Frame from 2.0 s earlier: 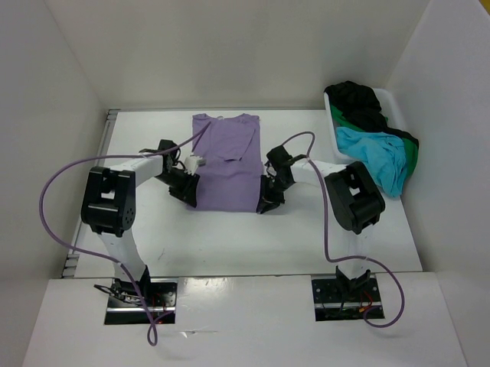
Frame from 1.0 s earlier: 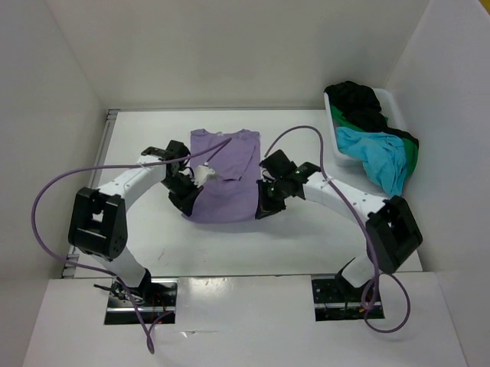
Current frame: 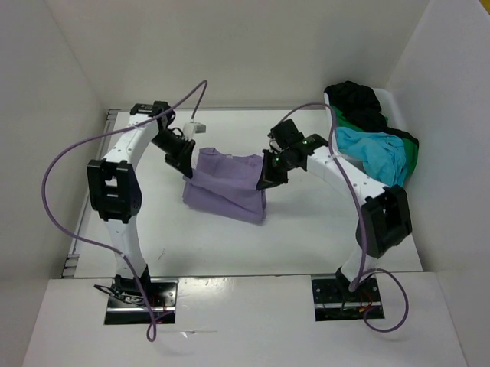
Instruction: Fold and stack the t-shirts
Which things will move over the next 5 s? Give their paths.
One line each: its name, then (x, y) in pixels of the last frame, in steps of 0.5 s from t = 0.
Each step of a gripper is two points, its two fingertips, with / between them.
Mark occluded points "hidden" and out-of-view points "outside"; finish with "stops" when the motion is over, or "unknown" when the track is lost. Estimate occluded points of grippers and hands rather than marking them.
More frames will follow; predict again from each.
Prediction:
purple t-shirt: (227, 185) (226, 176) (226, 169) (227, 168) (227, 167) (227, 167) (227, 167) (227, 167) (220, 164) (180, 150) (155, 141)
robot's left gripper: (192, 177)/(192, 177) (198, 150)/(198, 150) (202, 140)/(205, 140) (186, 130)/(195, 132) (207, 153)/(217, 155) (185, 149)/(198, 150) (188, 136)/(206, 140) (195, 150)/(212, 156) (208, 156)/(208, 156) (169, 147)/(169, 147) (128, 135)/(128, 135)
robot's right gripper: (258, 189)/(258, 189) (263, 170)/(263, 170) (266, 163)/(267, 163) (268, 145)/(269, 145) (255, 166)/(255, 166) (251, 138)/(251, 138) (263, 118)/(272, 119) (277, 140)/(290, 139) (292, 135)/(306, 136) (301, 140)/(315, 140) (312, 153)/(326, 153)

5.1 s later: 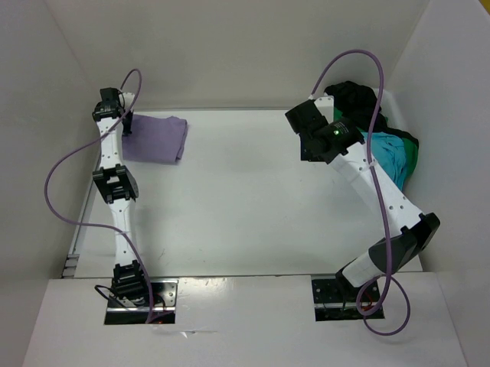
purple t-shirt: (152, 139) (137, 137) (133, 136) stops
turquoise t-shirt: (378, 157) (378, 157) (378, 157) (377, 157) (376, 157) (375, 157) (365, 133) (338, 99) (301, 126) (229, 155) (221, 194)
black t-shirt: (364, 110) (364, 110) (364, 110) (364, 110) (364, 110) (364, 110) (363, 109) (358, 107) hidden (366, 124) (366, 124)
robot's left gripper: (125, 134)/(125, 134) (100, 132)/(115, 133) (93, 120)/(116, 122) (191, 95)/(207, 112) (213, 148)/(225, 158) (214, 149)/(226, 159) (213, 149)/(225, 159) (191, 139)/(208, 151) (137, 127)/(160, 134) (134, 128)/(158, 134) (138, 129)/(161, 138)
robot's right gripper: (314, 154)/(327, 154) (315, 155)/(329, 155) (320, 154)/(338, 154) (344, 143)/(372, 149) (365, 148)/(375, 151) (366, 149)/(371, 151) (371, 128)/(371, 128) (365, 39)/(365, 39) (291, 42)/(291, 42) (279, 42)/(279, 42) (261, 155)/(283, 150)

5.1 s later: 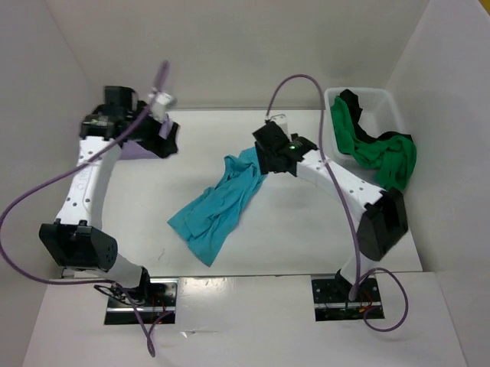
turquoise t-shirt: (220, 202) (222, 200) (222, 200) (222, 199) (224, 197) (225, 195) (245, 157) (266, 122) (240, 174) (241, 174) (239, 171)
robot's left gripper: (158, 137)/(178, 151) (210, 246)/(205, 271) (205, 249)/(202, 261) (206, 251)/(206, 251) (204, 248)/(204, 248) (202, 244)/(202, 244) (167, 131)/(167, 131) (149, 138)/(149, 138) (159, 220)/(159, 220) (149, 214)/(149, 214) (150, 204)/(150, 204)
robot's right gripper: (270, 166)/(292, 161) (285, 158)/(308, 161) (286, 163)/(309, 167) (249, 133)/(272, 133) (260, 137)/(280, 138) (263, 142)/(263, 142) (309, 76)/(309, 76) (331, 118)/(331, 118) (291, 208)/(291, 208) (303, 187)/(303, 187) (303, 177)/(303, 177)

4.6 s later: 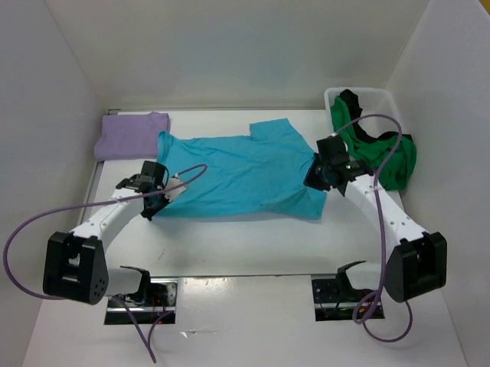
turquoise t-shirt: (241, 173) (238, 170) (237, 169) (237, 169) (237, 169) (239, 170) (242, 171) (235, 185) (234, 187) stops
robot's left gripper: (146, 213)/(146, 213) (150, 203)/(150, 203) (153, 192)/(153, 192) (149, 187)/(155, 191) (139, 189)/(151, 195) (146, 205)/(159, 210) (150, 208)/(150, 208) (138, 218)/(143, 220) (121, 196)/(135, 204) (205, 162)/(214, 172) (238, 185)/(245, 195)
robot's right gripper: (305, 183)/(305, 183) (304, 174)/(304, 174) (303, 158)/(303, 158) (296, 154)/(311, 156) (314, 181)/(323, 184) (312, 199)/(318, 203) (326, 196)/(326, 196) (326, 194)/(335, 207) (317, 197)/(322, 203) (289, 202)/(289, 202) (299, 205)/(299, 205)

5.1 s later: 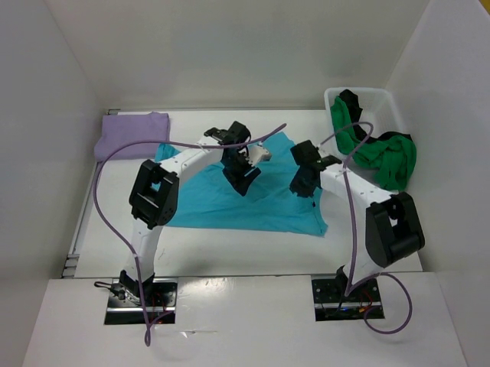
robot's left gripper: (237, 185)/(245, 195) (210, 181)/(221, 189) (208, 175)/(219, 184) (211, 176)/(223, 185) (249, 186)/(256, 197) (240, 187)/(248, 197) (240, 186)/(248, 196) (265, 194)/(272, 205) (274, 208)/(280, 219) (278, 215)/(282, 222) (280, 216)/(280, 216)
robot's right gripper: (294, 193)/(297, 194) (266, 196)/(277, 198) (275, 207)/(275, 207) (279, 226)/(285, 229) (295, 206)/(302, 211) (288, 198)/(296, 202) (292, 201)/(292, 201) (297, 217)/(299, 218) (303, 212)/(309, 217) (307, 206)/(314, 211) (307, 210)/(307, 210)

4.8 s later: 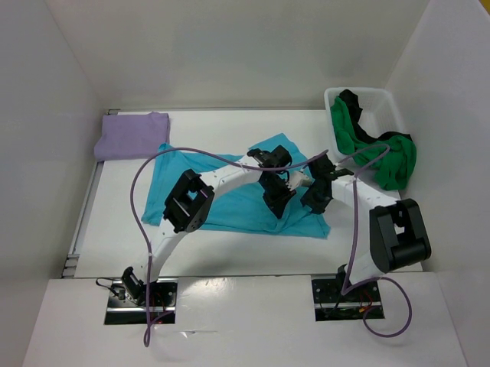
robot's left gripper: (281, 219)/(281, 219) (274, 200)/(274, 200) (268, 191)/(268, 191) (278, 214)/(279, 216) (273, 228)/(275, 233) (251, 180)/(256, 185) (267, 203)/(273, 211) (264, 202)/(270, 210) (271, 208)/(271, 208) (259, 202)/(259, 202) (252, 211)/(252, 211)
robot's right gripper: (305, 206)/(311, 211) (309, 210)/(309, 210) (313, 210)/(313, 210) (317, 213)/(317, 213) (321, 197)/(329, 205) (322, 197)/(327, 203) (320, 195)/(325, 201) (318, 195)/(324, 200) (318, 195)/(323, 201) (312, 200)/(318, 205) (291, 194)/(297, 197)

